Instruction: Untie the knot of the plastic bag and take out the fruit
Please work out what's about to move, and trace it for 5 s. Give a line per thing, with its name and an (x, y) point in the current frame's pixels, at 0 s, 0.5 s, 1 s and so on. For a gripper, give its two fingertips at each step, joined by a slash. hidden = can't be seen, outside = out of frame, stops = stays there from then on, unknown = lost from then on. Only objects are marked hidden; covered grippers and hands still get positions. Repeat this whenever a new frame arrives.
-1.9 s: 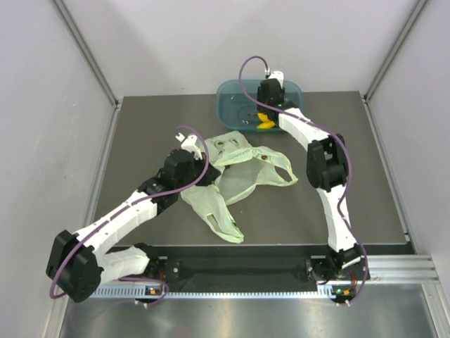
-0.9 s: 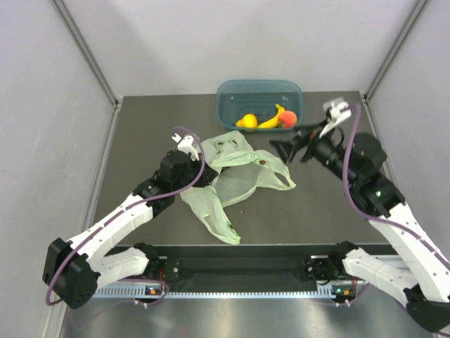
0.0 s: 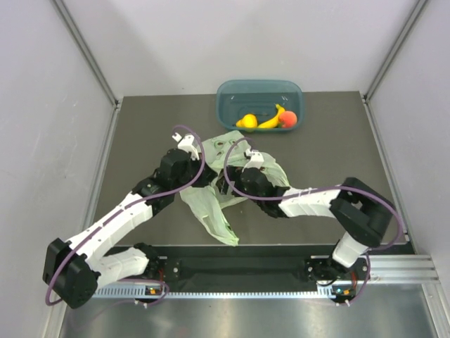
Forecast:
light green plastic bag: (228, 180) (225, 179) (222, 178) (223, 180) (221, 181) (221, 178) (227, 173) (224, 178) (217, 176) (196, 174) (193, 192)
bunch of dark red grapes: hidden hidden hidden (230, 180) (235, 192) (238, 204) (244, 202) (252, 219) (252, 234) (251, 245) (251, 172)
robot's left gripper: (216, 174)/(216, 174) (220, 172)/(220, 172) (221, 175)/(221, 175) (217, 182)/(217, 182) (215, 183)/(215, 183) (219, 184)/(219, 184) (224, 177)/(224, 177) (204, 168)/(204, 168) (179, 154)/(179, 154) (160, 136)/(160, 136) (186, 163)/(186, 163)
robot's right gripper: (217, 182)/(236, 182) (216, 160)/(231, 170) (215, 157)/(221, 161) (234, 172)/(234, 172) (239, 184)/(240, 184) (242, 197)/(242, 196) (246, 188)/(245, 187) (254, 207)/(254, 207) (252, 229)/(252, 228) (252, 241)/(251, 241) (249, 166)/(249, 165)

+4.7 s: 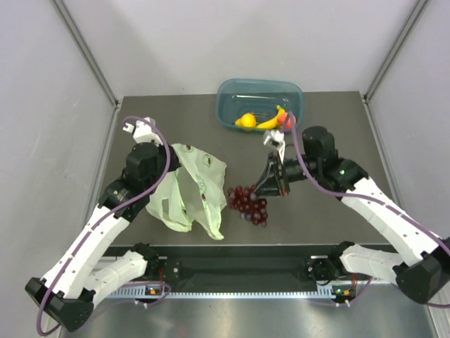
light green plastic bag: (189, 189) (197, 194) (202, 196) (201, 194) (197, 188) (197, 179) (196, 171) (196, 173) (201, 169) (213, 162) (221, 174)
bunch of dark red grapes: (248, 204) (253, 142) (259, 106) (262, 110) (262, 108) (262, 108) (262, 108) (262, 108) (262, 108) hidden (262, 108)
robot's left gripper: (176, 149)/(176, 149) (198, 178)/(198, 178) (201, 169)/(201, 169) (194, 155)/(194, 155) (184, 145)/(184, 145) (179, 131)/(179, 131) (178, 129)/(178, 129) (176, 132)/(176, 132) (198, 132)/(198, 132) (199, 132)/(199, 132) (220, 178)/(220, 178)
robot's right gripper: (250, 195)/(250, 194) (251, 119)/(251, 119) (262, 102)/(263, 102) (261, 97)/(281, 100) (266, 101)/(289, 94) (254, 154)/(273, 141) (235, 185)/(250, 164) (218, 189)/(230, 174) (225, 168)/(225, 168) (255, 117)/(255, 117) (271, 149)/(272, 149)

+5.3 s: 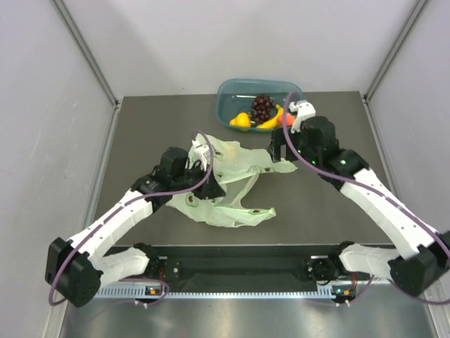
light green plastic bag: (224, 183) (223, 180) (224, 180) (214, 183) (214, 180) (211, 178) (220, 175) (219, 178) (215, 180) (214, 180) (211, 180)
yellow lemon: hidden (229, 161) (229, 161) (226, 159) hidden hidden (233, 163) (220, 181) (218, 179) (216, 179) (215, 180)
robot's left gripper: (225, 193)/(225, 193) (223, 178)/(223, 178) (220, 177)/(220, 177) (215, 188)/(215, 188) (220, 187)/(220, 187) (219, 189)/(219, 189) (218, 188)/(218, 188) (214, 184)/(214, 184) (209, 180)/(209, 180) (205, 183)/(205, 183) (204, 182)/(204, 182)
robot's right gripper: (269, 148)/(291, 142) (255, 187)/(255, 187) (231, 184)/(243, 178) (215, 170)/(236, 162) (217, 155)/(238, 151) (217, 149)/(226, 148) (233, 160)/(241, 158) (238, 183)/(238, 183) (230, 192)/(238, 185) (213, 182)/(231, 171) (203, 185)/(217, 170)

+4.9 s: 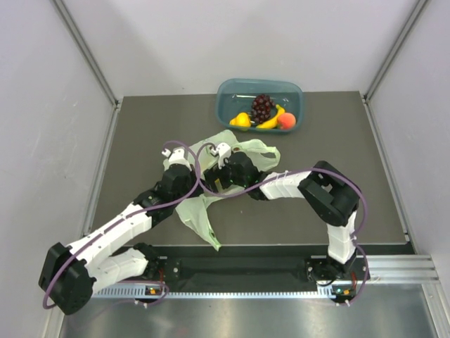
light green plastic bag: (212, 180) (207, 180) (204, 178) (204, 176) (205, 173) (208, 172) (198, 175) (198, 175) (197, 176) (207, 176) (215, 177)
yellow lemon: (215, 180) hidden hidden (219, 187) (255, 152) (272, 80) (277, 100) (281, 101) (286, 101) stops
robot's left gripper: (204, 182)/(204, 182) (201, 185)/(201, 185) (200, 186)/(200, 186) (199, 180)/(199, 180) (196, 179)/(196, 179) (191, 177)/(191, 177) (184, 185)/(184, 185) (188, 186)/(188, 186) (191, 179)/(210, 175) (203, 166)/(223, 166) (206, 159)/(225, 165)
robot's right gripper: (204, 184)/(219, 170) (195, 182)/(208, 167) (205, 185)/(213, 177) (220, 211)/(224, 202) (248, 171)/(251, 157) (265, 88)/(278, 88) (266, 102)/(283, 104) (269, 92)/(290, 93) (294, 115)/(318, 109) (306, 166)/(329, 159) (310, 178)/(335, 171)

